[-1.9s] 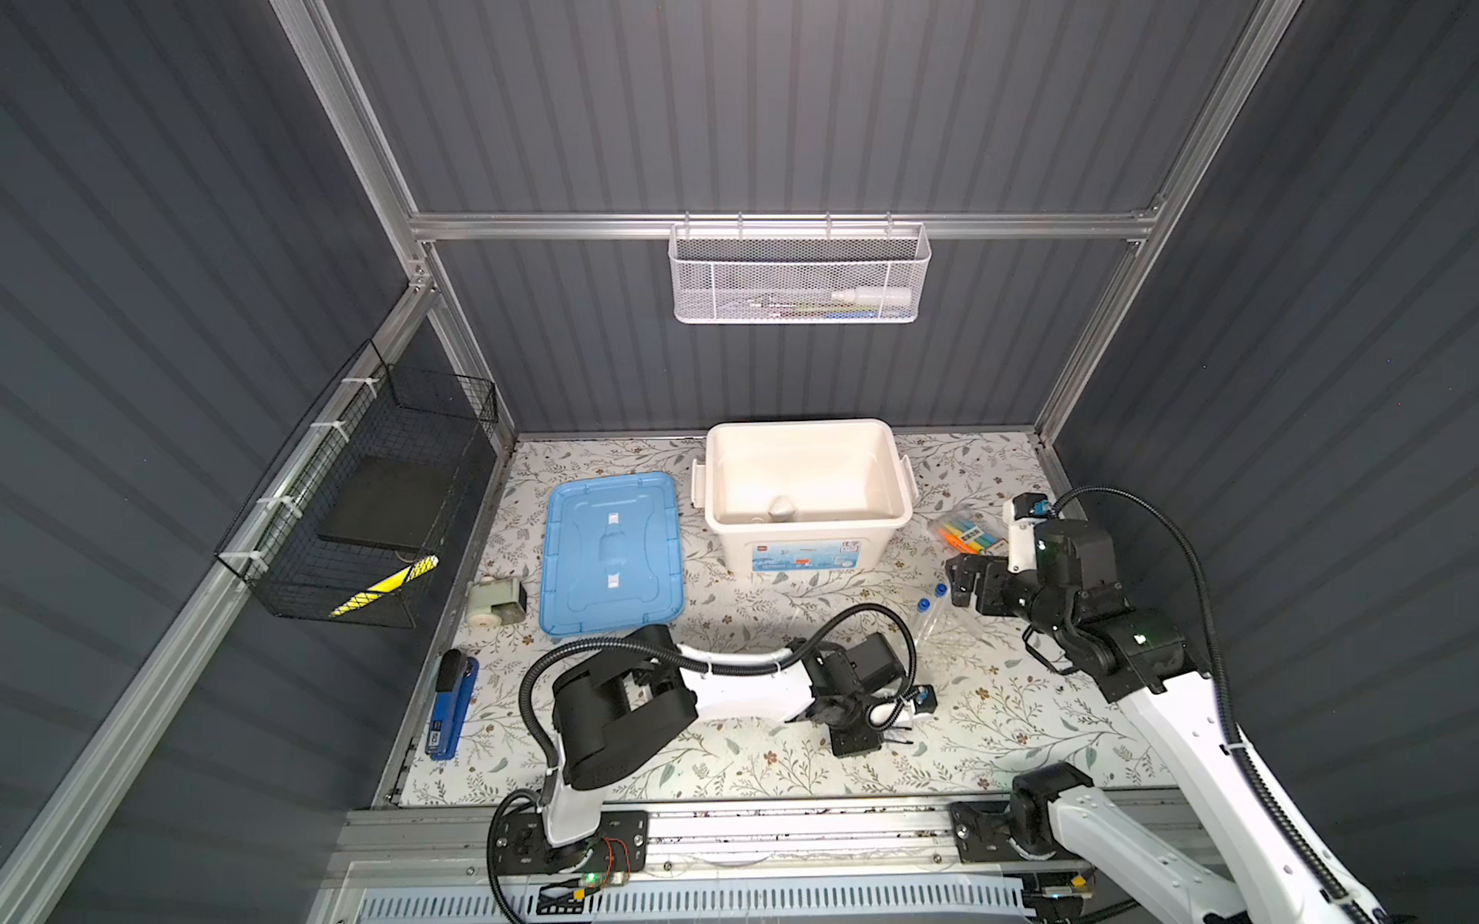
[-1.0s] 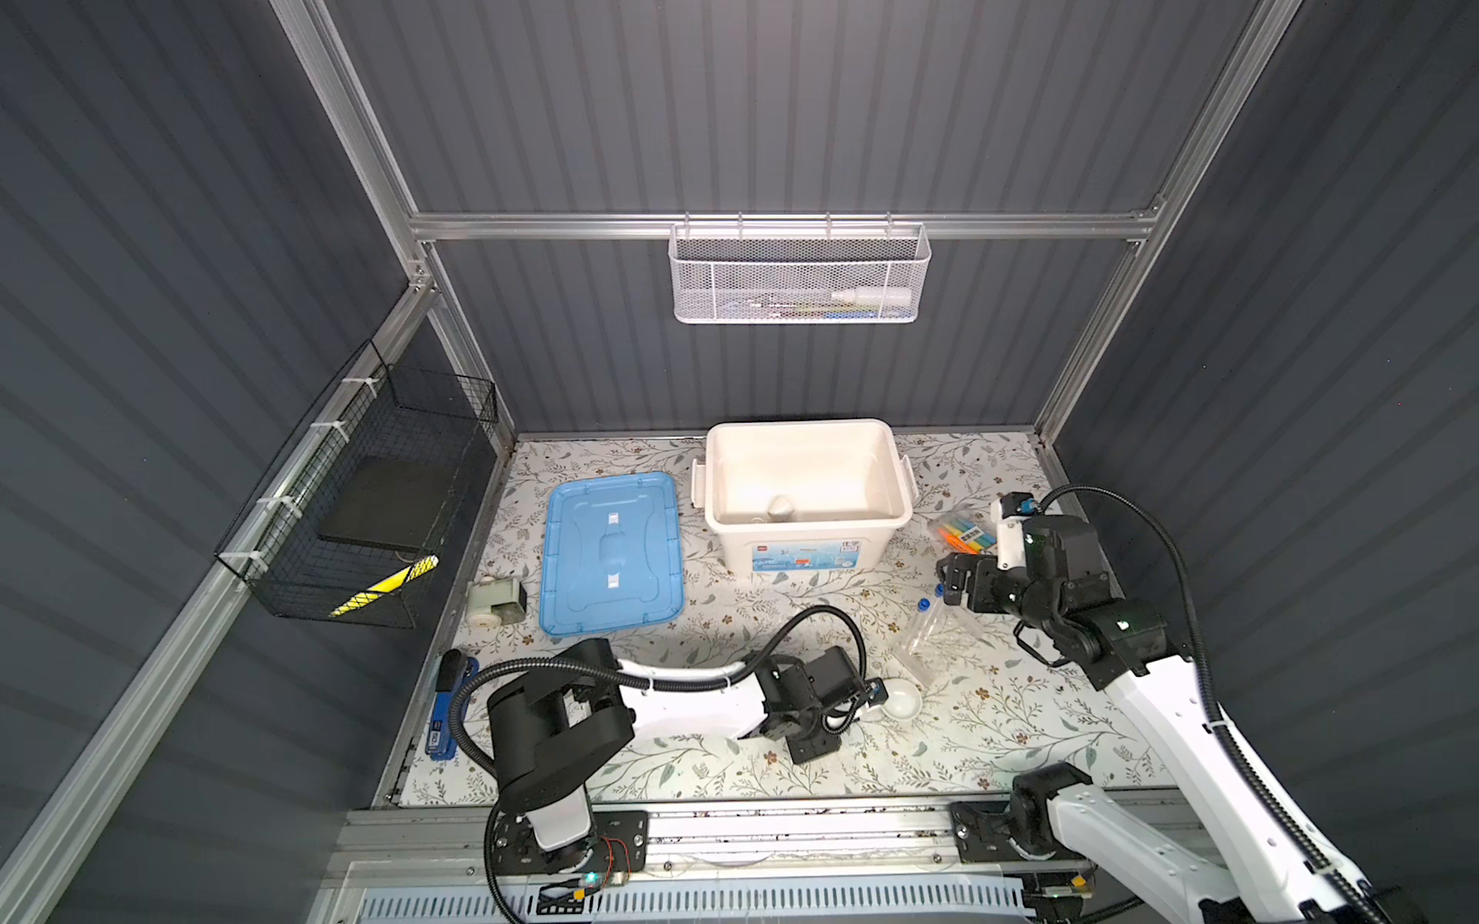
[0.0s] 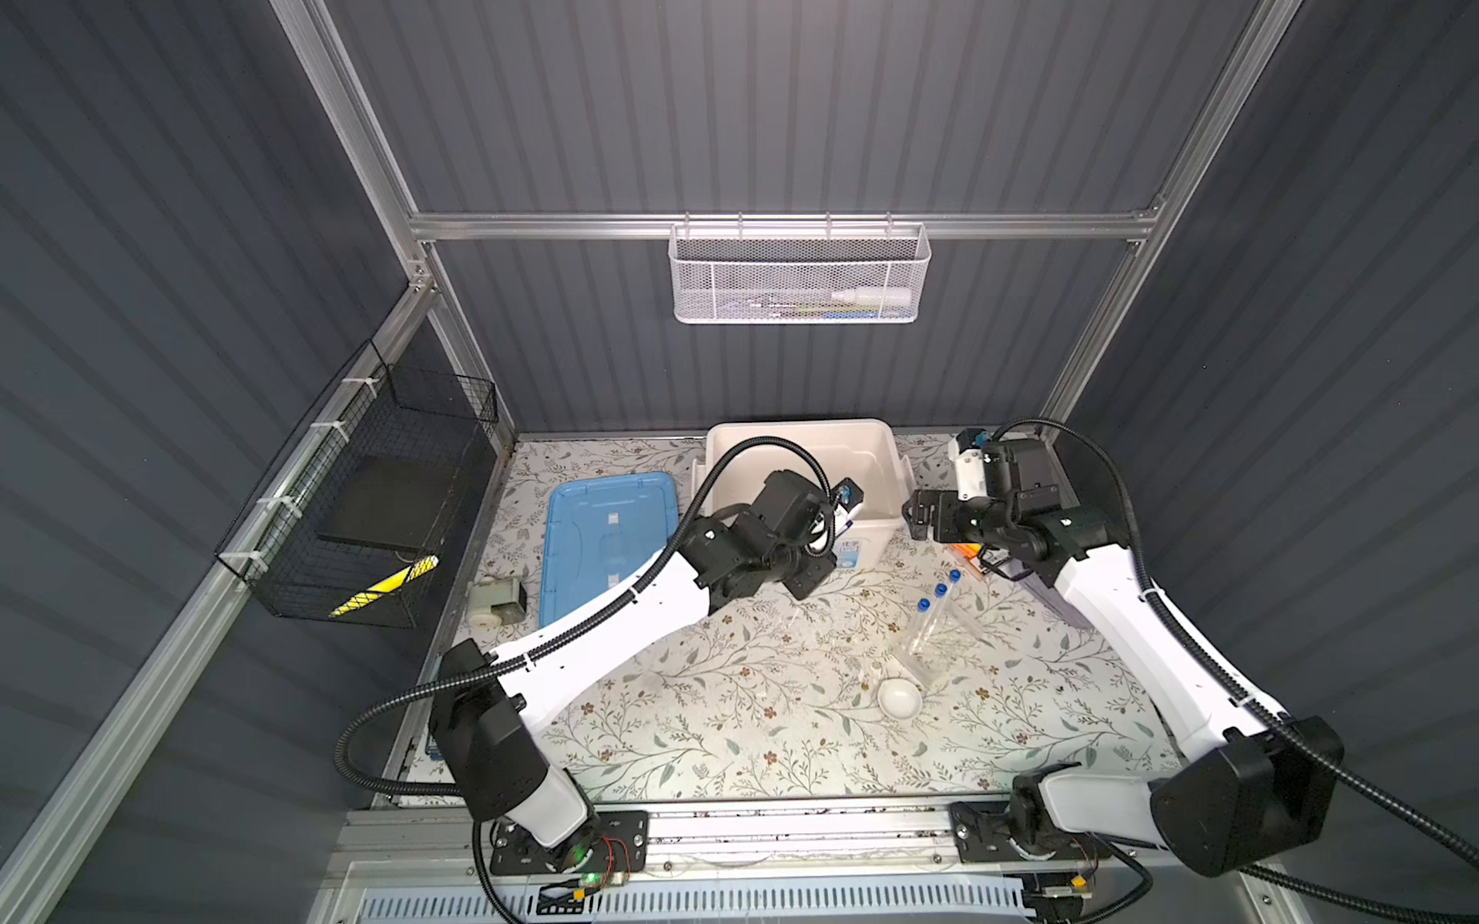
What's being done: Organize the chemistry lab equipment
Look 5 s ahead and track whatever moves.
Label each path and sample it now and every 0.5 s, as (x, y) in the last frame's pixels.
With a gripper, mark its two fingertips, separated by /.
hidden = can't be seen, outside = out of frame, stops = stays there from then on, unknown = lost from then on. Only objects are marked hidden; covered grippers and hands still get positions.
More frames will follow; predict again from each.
left gripper: (825, 580)/(832, 571) (800, 494)/(806, 485) (793, 508)/(800, 499) (795, 517)/(804, 508) (806, 527)/(826, 502) (843, 601)/(869, 566) (865, 728)/(895, 692) (884, 758)/(912, 724) (891, 762)/(917, 729) stops
right gripper: (904, 504)/(910, 536) (897, 497)/(904, 529) (908, 501)/(910, 534) (913, 508)/(915, 538) (925, 509)/(928, 543) (940, 526)/(944, 558) (958, 555)/(960, 587) (963, 574)/(964, 606) (964, 587)/(964, 617) stops

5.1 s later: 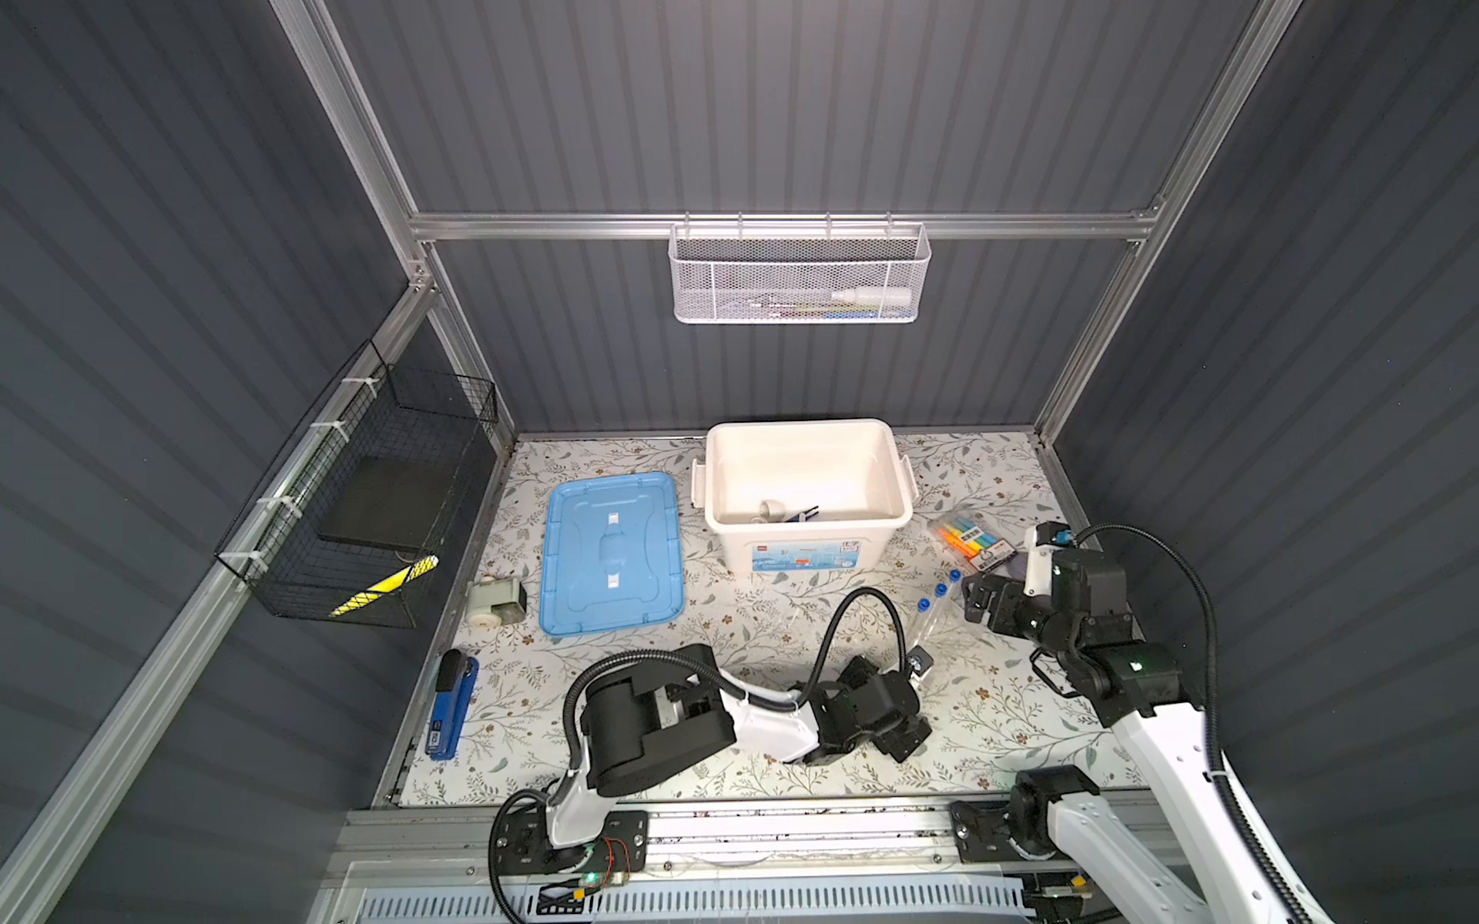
left gripper: (901, 760)/(929, 730) (899, 751)/(924, 723) (895, 745)/(921, 718) (877, 733)/(900, 706) (855, 716)/(878, 688) (857, 716)/(880, 686) (851, 716)/(874, 686) (858, 700)/(886, 667) (870, 666)/(900, 629) (855, 707)/(885, 675) (852, 711)/(879, 681)

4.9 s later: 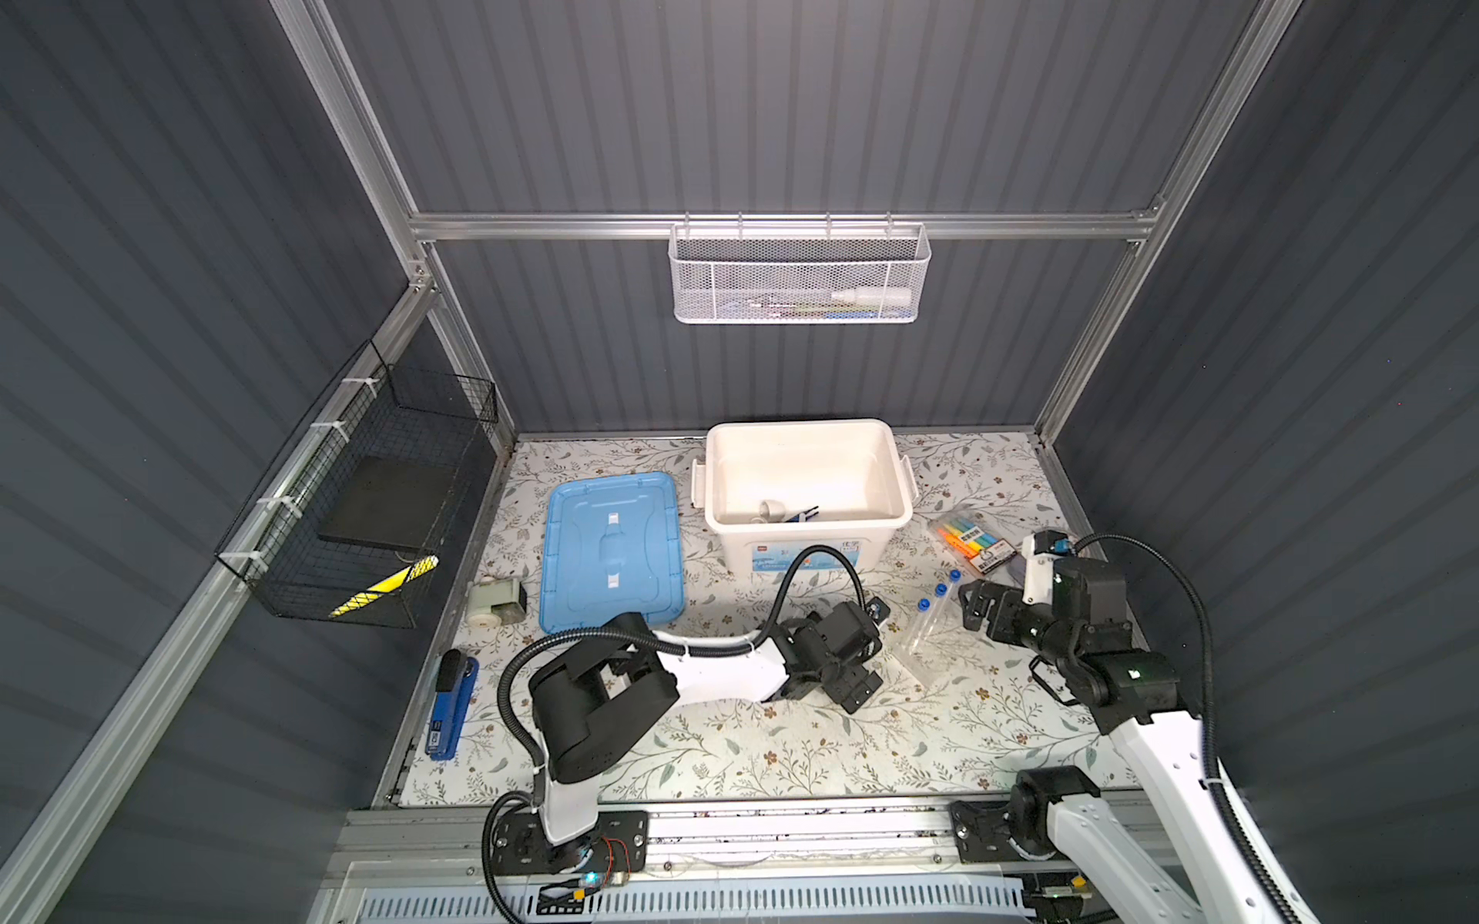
small white dish: hidden hidden hidden hidden hidden hidden (848, 665) (849, 665) (853, 663) (856, 655) (860, 626)
left gripper: (853, 711)/(880, 681) (848, 709)/(876, 681) (845, 711)/(873, 683) (842, 711)/(868, 684) (845, 702)/(874, 674) (843, 701)/(874, 673) (825, 699)/(857, 679) (823, 703)/(855, 687) (825, 697)/(855, 683) (829, 690)/(859, 676) (836, 661)/(866, 647)

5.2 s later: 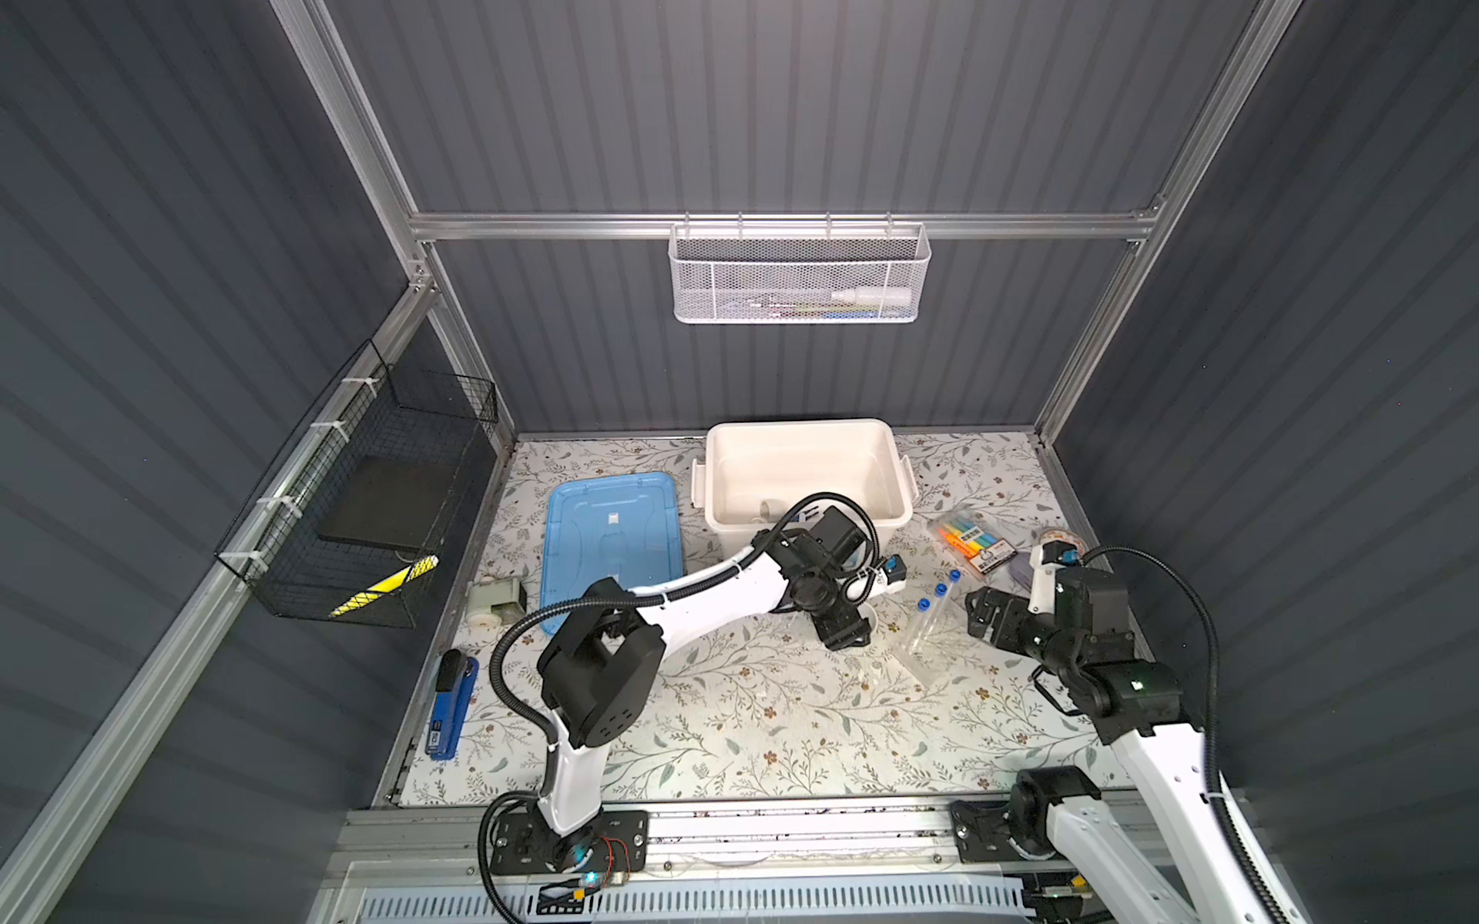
small white dish: (862, 614) (862, 563) (853, 517) hidden hidden hidden (770, 515) stops
left gripper: (839, 649)/(869, 635) (841, 597)/(871, 580) (830, 549)/(858, 531) (819, 536)/(843, 520) (809, 522)/(827, 508) (811, 522)/(834, 508) (802, 497)/(823, 469) (708, 536)/(713, 490) (692, 569)/(699, 535) (675, 603)/(684, 580) (695, 594)/(703, 574)
right gripper: (968, 598)/(968, 633) (963, 594)/(964, 628) (960, 589)/(961, 621) (957, 582)/(959, 616) (954, 575)/(957, 610) (954, 541)/(954, 573) (924, 474)/(936, 508) (855, 462)/(869, 490) (861, 467)/(875, 490) (867, 471)/(880, 490) (890, 471)/(899, 486)

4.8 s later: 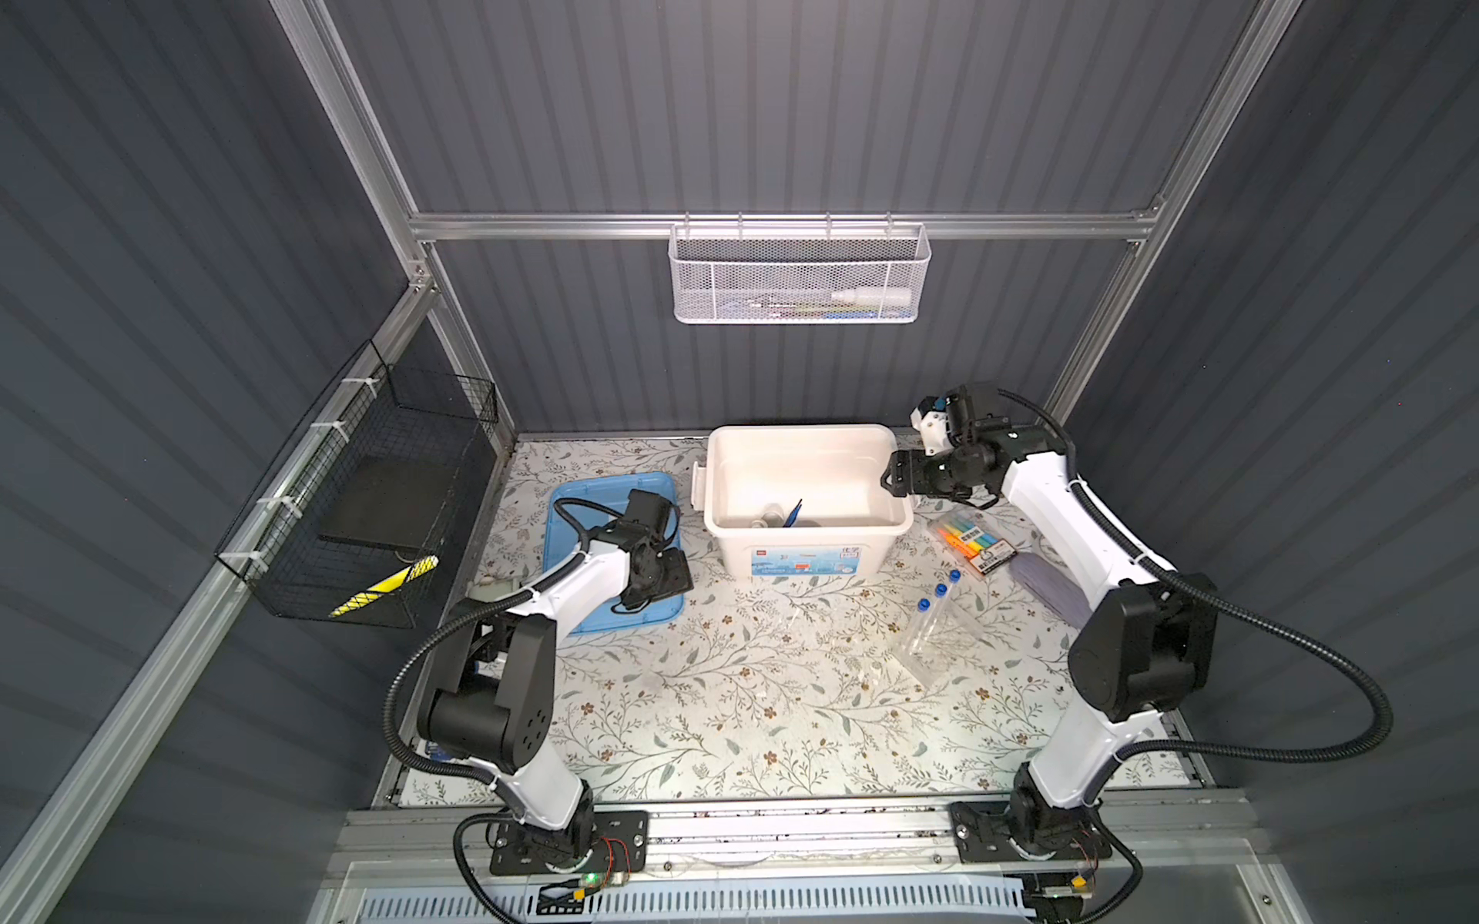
white storage bin: (804, 501) (813, 499) (840, 497) stops
small white dish: (770, 515) (774, 513) (799, 513) (810, 511) stops
blue tweezers: (793, 513) (800, 513) (821, 511) stops
left gripper: (682, 596)/(689, 575) (714, 591)/(723, 573) (710, 582)/(721, 565) (709, 587)/(721, 571) (724, 584)/(738, 567) (641, 593)/(659, 573) (604, 606)/(621, 585) (585, 619)/(601, 598) (582, 608)/(596, 589) stops
right gripper: (880, 476)/(892, 492) (904, 464)/(910, 478) (921, 459)/(928, 470) (917, 446)/(928, 462) (917, 432)/(929, 450) (882, 432)/(899, 454) (852, 441)/(871, 465) (825, 453)/(846, 478) (818, 462)/(839, 485) stops

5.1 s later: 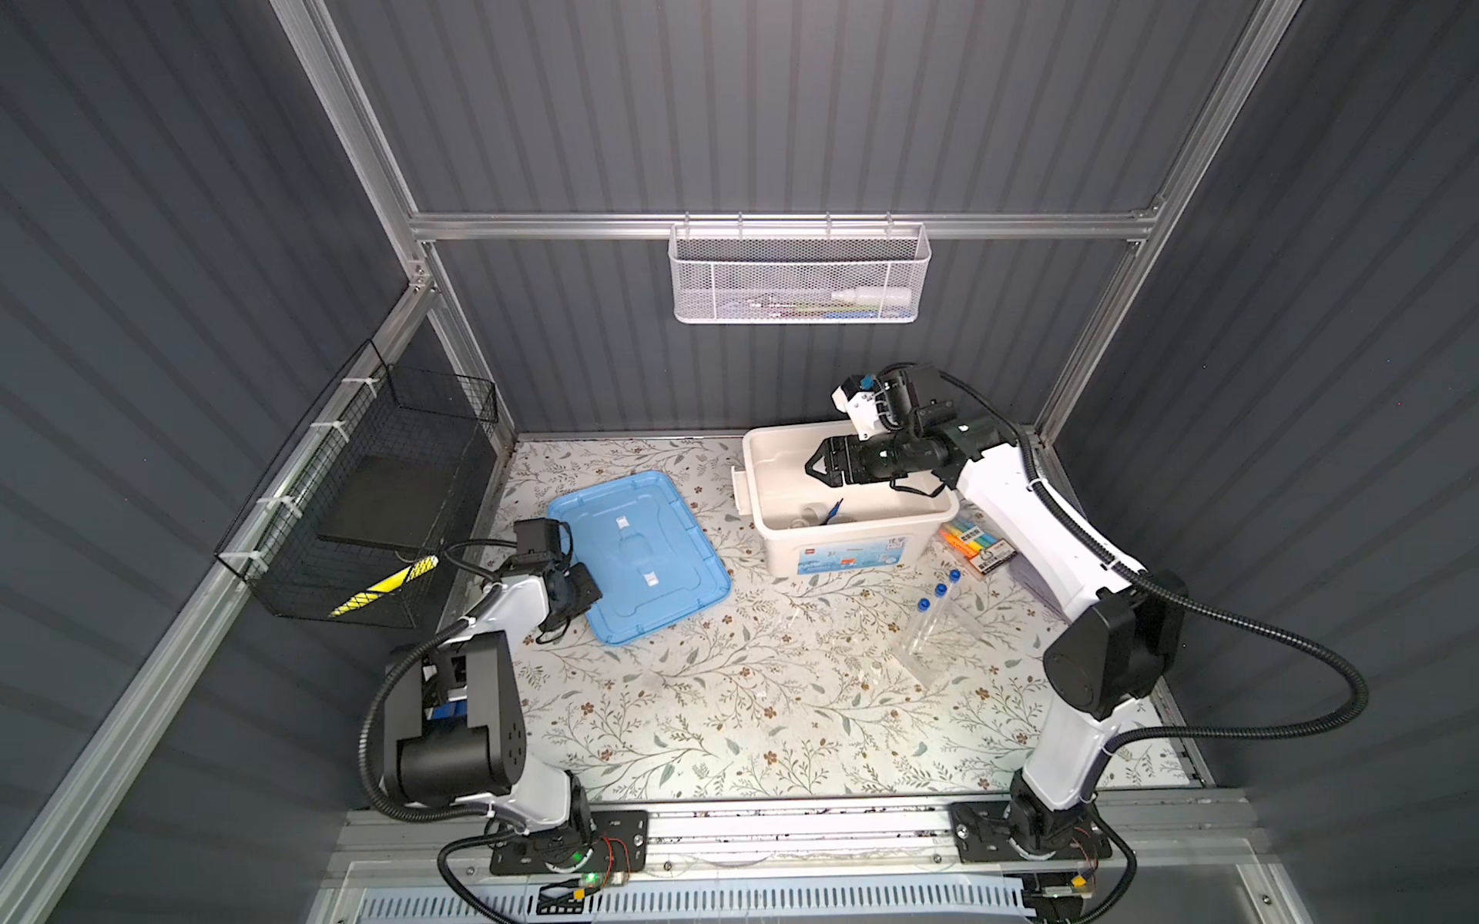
blue plastic lid: (638, 554) (636, 545) (643, 520) (650, 495) (672, 472) (712, 460) (742, 457) (766, 449) (796, 430) (833, 420) (879, 398)
left gripper: (592, 603)/(601, 591) (585, 598)/(592, 587) (590, 584)/(596, 573) (595, 570)/(600, 558) (613, 552)/(618, 541) (649, 535)/(653, 523) (679, 526)/(681, 514) (701, 518)/(701, 506) (726, 501)/(722, 483) (741, 475)/(739, 448) (755, 430)/(748, 398)
right gripper: (806, 464)/(830, 485) (793, 469)/(820, 487) (790, 461)/(819, 480) (787, 453)/(817, 473) (785, 444)/(816, 467) (787, 437)/(818, 462) (798, 436)/(824, 458) (813, 439)/(831, 455) (847, 431)/(865, 448) (887, 427)/(904, 445) (930, 418)/(944, 442)

